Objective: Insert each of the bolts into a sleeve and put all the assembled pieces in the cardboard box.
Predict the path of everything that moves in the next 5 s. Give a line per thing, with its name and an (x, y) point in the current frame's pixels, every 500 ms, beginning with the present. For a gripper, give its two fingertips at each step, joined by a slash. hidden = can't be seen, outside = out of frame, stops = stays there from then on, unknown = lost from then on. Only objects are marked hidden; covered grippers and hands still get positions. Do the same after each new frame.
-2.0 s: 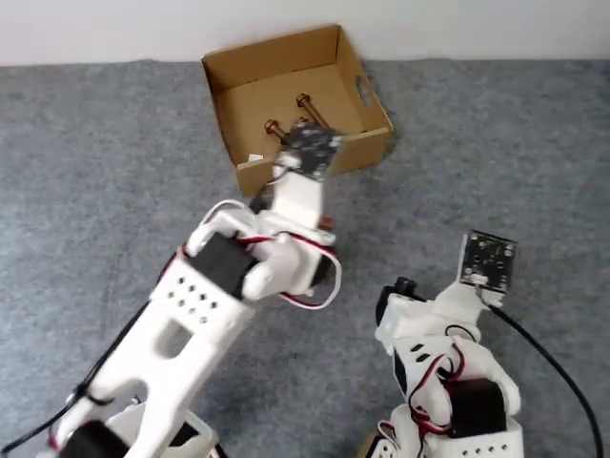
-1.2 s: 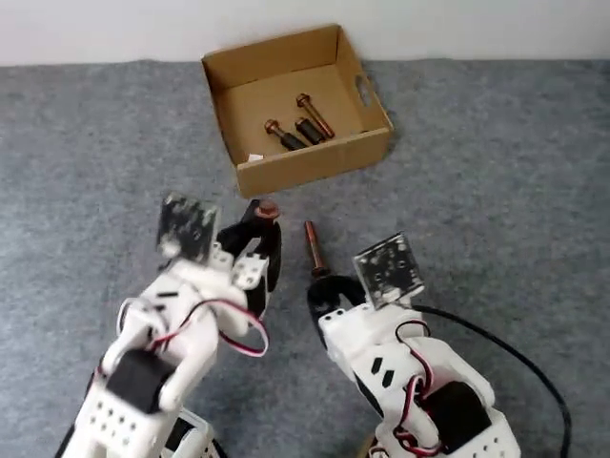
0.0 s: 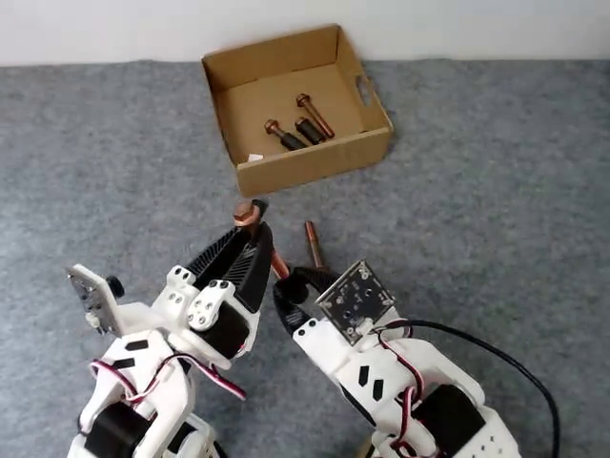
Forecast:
copper bolt: (264, 243) (264, 244) (281, 275) (293, 291) (295, 295) (302, 291) (309, 236) (313, 151) (313, 89) (303, 118) (301, 147)
black sleeve: (295, 288) (295, 289) (295, 290) (294, 291) (295, 291) (300, 288) (308, 234) (312, 149) (313, 87) (304, 117) (302, 149)
bolt with black sleeve: (287, 138) (287, 138) (287, 138) (287, 138) (287, 138) (287, 138) (287, 138) (287, 138) (287, 138) (285, 139) (273, 144)
left gripper: (245, 225)/(265, 226) (245, 226)/(265, 228) (261, 258)/(281, 257) (270, 274)/(313, 289) (264, 270)/(315, 291) (221, 254)/(240, 261) (200, 264)/(208, 266) (193, 287)/(201, 289) (186, 305)/(194, 307) (180, 304)/(189, 306) (176, 300)/(185, 302)
right gripper: (279, 290)/(300, 273) (279, 291)/(301, 274) (283, 294)/(302, 274) (281, 295)/(301, 276) (281, 295)/(302, 275) (285, 291)/(308, 273) (294, 236)/(317, 224) (300, 154)/(322, 146) (303, 93)/(325, 89) (295, 116)/(317, 110) (290, 134)/(317, 127)

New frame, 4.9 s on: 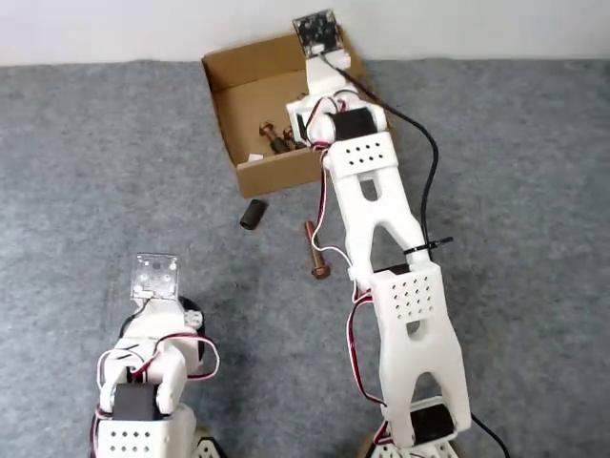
black sleeve: (253, 214) (253, 214) (253, 214) (253, 214) (263, 224) (255, 220) (319, 251) (383, 282) (410, 295) (414, 295) (417, 295)
bolt with black sleeve: (276, 142) (260, 150) hidden hidden (254, 154) stops
left gripper: (177, 301)/(186, 302) (172, 299)/(180, 300) (170, 298)/(178, 300) (170, 298)/(178, 300) (170, 298)/(178, 300) (170, 298)/(178, 300) (177, 293)/(185, 295) (184, 289)/(193, 291) stops
right gripper: (296, 127)/(322, 119) (265, 161)/(296, 157) (242, 191)/(276, 190) (238, 216)/(271, 219) (253, 223)/(274, 225) (245, 216)/(266, 218) (309, 245)/(330, 249) (373, 274)/(395, 280) (400, 287)/(422, 293) (403, 287)/(426, 294) (406, 288)/(429, 294)

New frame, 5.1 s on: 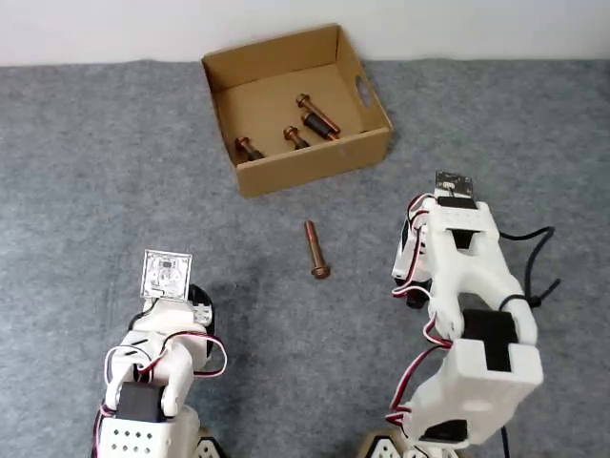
copper bolt: (315, 250) (315, 250) (315, 250) (315, 250) (315, 250) (315, 250) (317, 252) (313, 252) (254, 226) (170, 256) (174, 262)
black sleeve: (417, 295) (418, 300) (429, 301) (437, 309) (443, 309) stops
left gripper: (187, 287)/(195, 289) (184, 284)/(193, 285) (184, 266)/(196, 267) (249, 248)/(265, 250) (285, 243)/(310, 245) (292, 254)/(321, 254) (311, 265)/(333, 266) (305, 263)/(322, 263) (250, 237)/(267, 233) (174, 264)/(182, 251) (170, 263)/(178, 247)
right gripper: (406, 288)/(429, 294) (407, 293)/(429, 300) (418, 293)/(441, 302) (423, 302)/(448, 313) (429, 303)/(453, 315) stops

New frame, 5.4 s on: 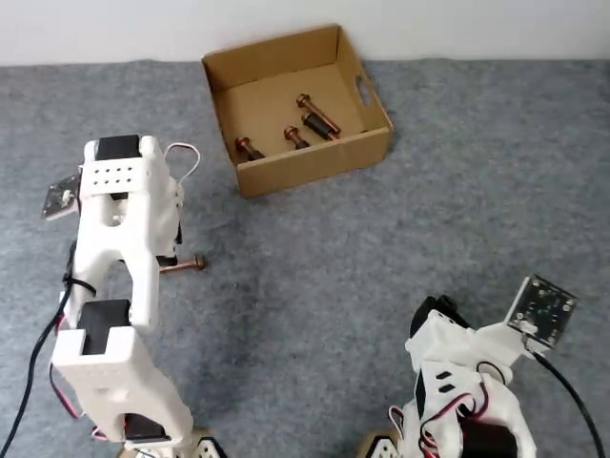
copper bolt: (177, 266) (177, 266) (177, 266) (178, 264) (180, 259) (183, 253) (191, 257) (207, 275) (216, 292) (214, 262) (233, 253)
black sleeve: (444, 308) (444, 308) (444, 308) (444, 309) (442, 310) (440, 312) (439, 313) (439, 313) (417, 308) (354, 302) (321, 298)
left gripper: (167, 262)/(175, 243) (166, 258)/(172, 254) (166, 254)/(168, 265) (170, 251)/(170, 269) (181, 247)/(182, 263) (192, 244)/(193, 257) (203, 247)/(207, 257) (214, 259)/(224, 268) (219, 270)/(234, 276) (206, 241)/(227, 245) (213, 238)/(237, 237)
right gripper: (430, 302)/(455, 315) (430, 302)/(455, 315) (430, 302)/(455, 315) (429, 303)/(454, 315) (428, 304)/(452, 317) (427, 306)/(451, 318) (426, 306)/(450, 319) (425, 306)/(449, 319) (404, 304)/(429, 313) (341, 302)/(365, 299) (307, 301)/(330, 288)

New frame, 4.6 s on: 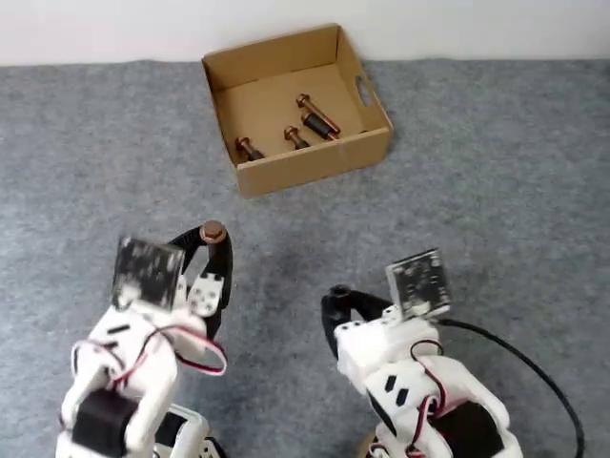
copper bolt: (213, 254) (237, 253) (254, 260) (271, 266) (285, 284) (300, 301) (315, 296) (329, 255) (344, 215) hidden hidden
black sleeve: (341, 301) (316, 298) (310, 298) (304, 298) (305, 302) (306, 306) (312, 292) (328, 253) (344, 213) hidden hidden
left gripper: (203, 234)/(225, 238) (215, 239)/(240, 237) (229, 244)/(254, 241) (242, 248)/(268, 246) (255, 259)/(287, 265) (268, 270)/(305, 284) (258, 276)/(293, 291) (212, 273)/(234, 281) (167, 270)/(175, 270) (168, 280)/(176, 280) (169, 289)/(177, 290)
right gripper: (328, 302)/(352, 297) (301, 301)/(324, 286) (295, 300)/(317, 285) (289, 300)/(311, 283) (291, 303)/(312, 285) (292, 305)/(314, 287) (299, 291)/(321, 274) (312, 250)/(338, 240) (326, 210)/(356, 205) (319, 187)/(345, 180) (311, 163)/(335, 156)

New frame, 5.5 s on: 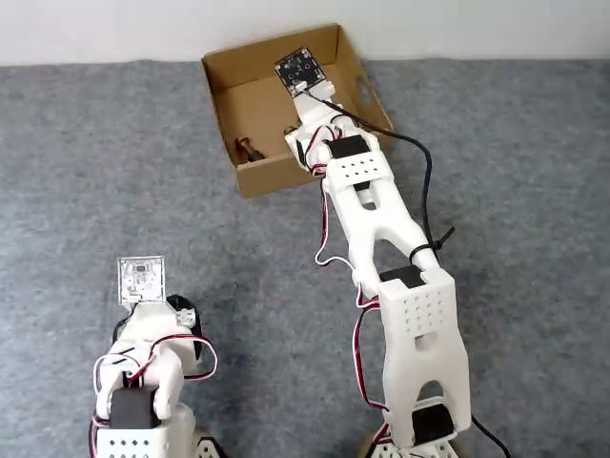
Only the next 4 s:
copper bolt: (302, 146) (292, 151) (283, 156) stops
right gripper: (304, 140)/(325, 131) (305, 140)/(330, 128) (314, 138)/(344, 127) (363, 138)/(394, 136) (417, 173)/(441, 175) (415, 251)/(429, 251) (407, 299)/(417, 297) (411, 313)/(419, 311) (411, 334)/(420, 333)

